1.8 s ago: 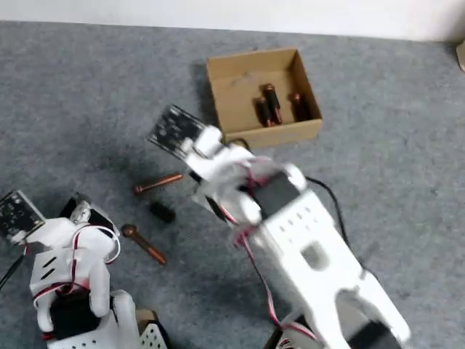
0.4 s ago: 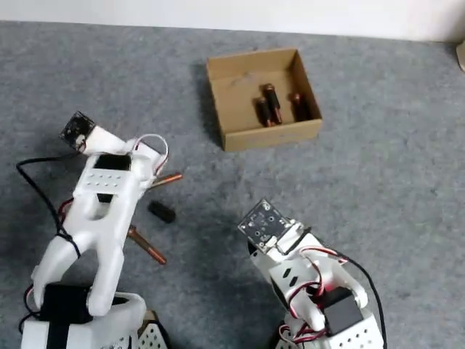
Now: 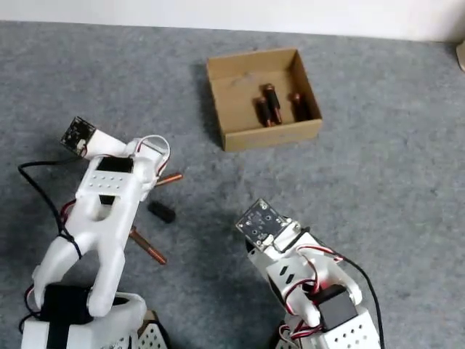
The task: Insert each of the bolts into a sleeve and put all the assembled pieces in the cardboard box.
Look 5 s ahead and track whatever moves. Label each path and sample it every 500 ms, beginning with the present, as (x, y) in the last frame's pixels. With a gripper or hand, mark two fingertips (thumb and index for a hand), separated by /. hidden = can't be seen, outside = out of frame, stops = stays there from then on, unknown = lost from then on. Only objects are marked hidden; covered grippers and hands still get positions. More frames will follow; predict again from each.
copper bolt: (158, 184) (158, 184) (158, 182) (155, 182) (193, 177) (206, 172) (212, 168) (225, 170) stops
black sleeve: hidden hidden hidden hidden hidden hidden (233, 207) (238, 206) (244, 203) stops
left gripper: (132, 180)/(157, 186) (136, 182)/(155, 193) (141, 178)/(151, 191) (147, 173)/(144, 182) (187, 173)/(195, 175) (200, 168)/(211, 167) (206, 162)/(217, 158) (219, 162)/(232, 161) (220, 167)/(231, 166) stops
right gripper: (251, 230)/(264, 222) (251, 230)/(264, 222) (251, 230)/(264, 222) (251, 230)/(264, 222) (249, 226)/(263, 219) (240, 217)/(253, 210) (228, 206)/(241, 200) (228, 201)/(242, 195) (235, 198)/(249, 192) stops

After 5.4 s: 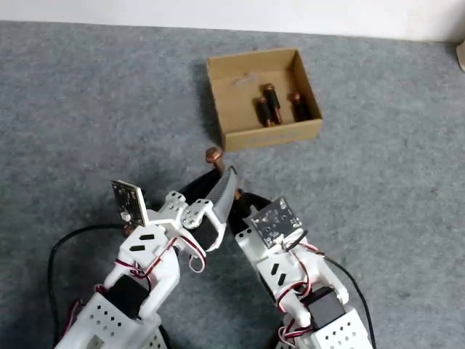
copper bolt: (225, 174) (217, 170) (232, 185) (237, 193) (242, 200) (247, 205) (251, 206) (256, 198) (265, 162) hidden hidden
black sleeve: (243, 205) (235, 204) (246, 201) (247, 203) (247, 206) (248, 207) (251, 206) (255, 198) (265, 161) hidden hidden
left gripper: (219, 169)/(232, 167) (210, 164)/(222, 161) (224, 179)/(238, 176) (226, 181)/(245, 181) (228, 183)/(251, 187) (220, 180)/(242, 184) (194, 169)/(209, 168) (174, 160)/(182, 156) (174, 156)/(181, 152) stops
right gripper: (233, 200)/(247, 193) (225, 199)/(238, 193) (237, 196)/(251, 188) (237, 199)/(251, 191) (237, 202)/(251, 194) (238, 203)/(252, 195) (239, 200)/(255, 192) (243, 191)/(258, 182) (254, 155)/(268, 149) (268, 129)/(282, 124) (279, 111)/(294, 107)

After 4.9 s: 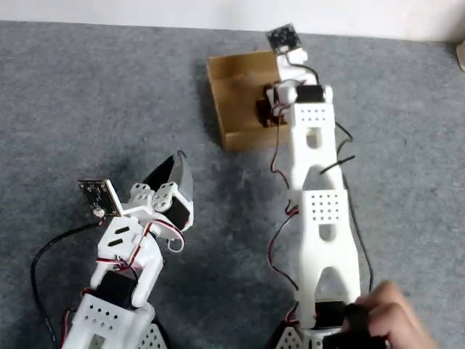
left gripper: (174, 155)/(181, 151) (174, 155)/(181, 151) (174, 155)/(181, 151) (132, 166)/(142, 163) (95, 178)/(107, 177) (82, 192)/(90, 192) (66, 194)/(74, 196) (64, 191)/(72, 193) (64, 191)/(72, 193) (64, 191)/(72, 193) (96, 214)/(115, 213)
right gripper: (280, 111)/(294, 107) (277, 113)/(296, 109) (283, 100)/(304, 95) (258, 119)/(284, 110) (230, 155)/(256, 142) (185, 239)/(202, 220) (153, 233)/(167, 212) (149, 227)/(163, 206) (150, 223)/(163, 205) (158, 211)/(169, 200) (224, 176)/(238, 168)
human hand: (369, 325)/(357, 302) (324, 321)/(361, 317) outside outside outside outside outside outside outside outside outside

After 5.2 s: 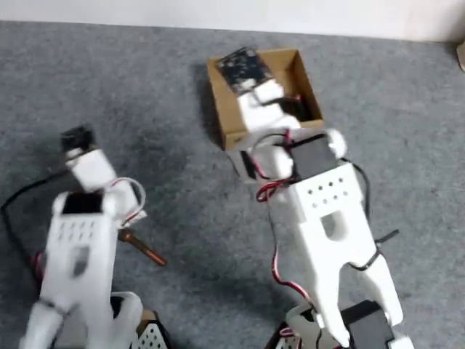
copper bolt: (144, 246) (144, 248) (144, 248) (138, 259) (133, 268) (133, 267) (133, 267) (133, 267) (132, 265) (128, 268) (146, 188)
left gripper: (109, 222)/(132, 222) (123, 247)/(147, 234) (132, 247)/(153, 239) (134, 256)/(164, 242) (134, 262)/(171, 242) (123, 261)/(163, 232) (115, 274)/(154, 242) (116, 286)/(149, 256) (121, 276)/(134, 260) (120, 270)/(130, 260) (139, 185)/(152, 184)
right gripper: (251, 161)/(265, 156) (284, 167)/(299, 163) (286, 174)/(302, 170) (285, 181)/(300, 177) (285, 188)/(300, 184) (289, 191)/(304, 186) (291, 192)/(306, 188) (289, 205)/(304, 201) (288, 208)/(304, 204) (288, 208)/(304, 204) (297, 202)/(312, 198)

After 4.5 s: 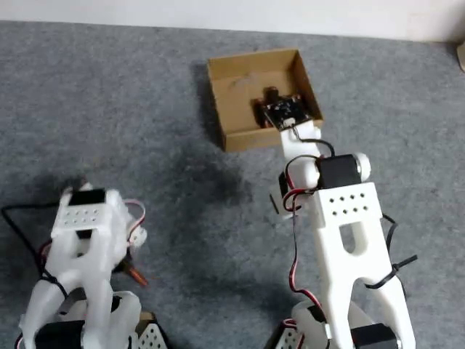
copper bolt: (128, 268) (146, 188) (151, 163) (160, 171) (197, 174) (216, 178) (222, 180) (223, 184) (232, 195) (238, 201) (249, 207)
black sleeve: hidden hidden (280, 201) (244, 208) (238, 212) (237, 212) (239, 211) (240, 211) (245, 213) (246, 213) (251, 210)
left gripper: (120, 270)/(130, 260) (139, 185)/(152, 184) (147, 153)/(160, 159) (153, 158)/(166, 157) (190, 165)/(202, 163) (209, 171)/(222, 169) (215, 173)/(228, 172) (216, 177)/(229, 175) (224, 189)/(236, 186) (231, 195)/(244, 193) (239, 198)/(252, 201)
right gripper: (288, 208)/(304, 204) (297, 202)/(312, 198) (271, 197)/(286, 190) (233, 201)/(248, 193) (227, 205)/(242, 198) (226, 206)/(242, 198) (228, 204)/(244, 197) (229, 204)/(244, 198) (234, 208)/(250, 201) (236, 207)/(251, 200) (239, 204)/(255, 197)

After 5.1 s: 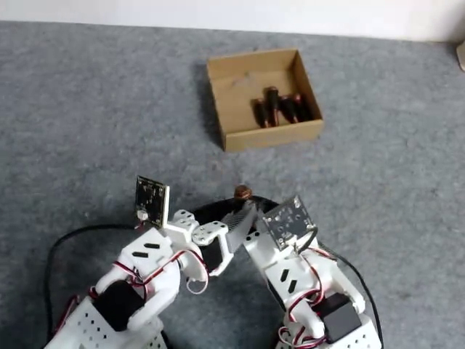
copper bolt: (251, 208) (252, 210) (252, 213) (259, 192) (257, 162) (253, 130) (269, 104) (268, 110) (277, 109) stops
black sleeve: (252, 209) (252, 210) (251, 211) (258, 190) (258, 166) hidden hidden hidden (278, 110) stops
copper bolt in black sleeve: (260, 113) (260, 113) (260, 113) (260, 113) (260, 113) hidden (260, 113) (260, 113) (260, 113) (253, 115) (239, 120)
copper bolt in black sleeve: (272, 106) (272, 106) (272, 106) (272, 106) (272, 106) hidden (272, 106) hidden (271, 107) (263, 107) (246, 110)
left gripper: (241, 198)/(254, 202) (209, 179)/(218, 181) (176, 159)/(183, 159) (164, 159)/(170, 159) (154, 162)/(161, 164) (154, 154)/(161, 155) (155, 154)/(162, 156) (155, 154)/(162, 156) (155, 154)/(162, 156) (146, 150)/(153, 152) (125, 157)/(132, 160)
right gripper: (240, 204)/(256, 196) (240, 205)/(255, 197) (239, 206)/(254, 198) (247, 186)/(263, 178) (246, 156)/(261, 150) (243, 120)/(258, 116) (259, 96)/(274, 92) (259, 108)/(276, 103) (268, 105)/(286, 101) (271, 97)/(296, 94) (293, 70)/(325, 67)
human hand: outside outside outside outside outside outside outside (297, 346)/(320, 326) (316, 347)/(308, 321) (331, 348)/(324, 338) outside

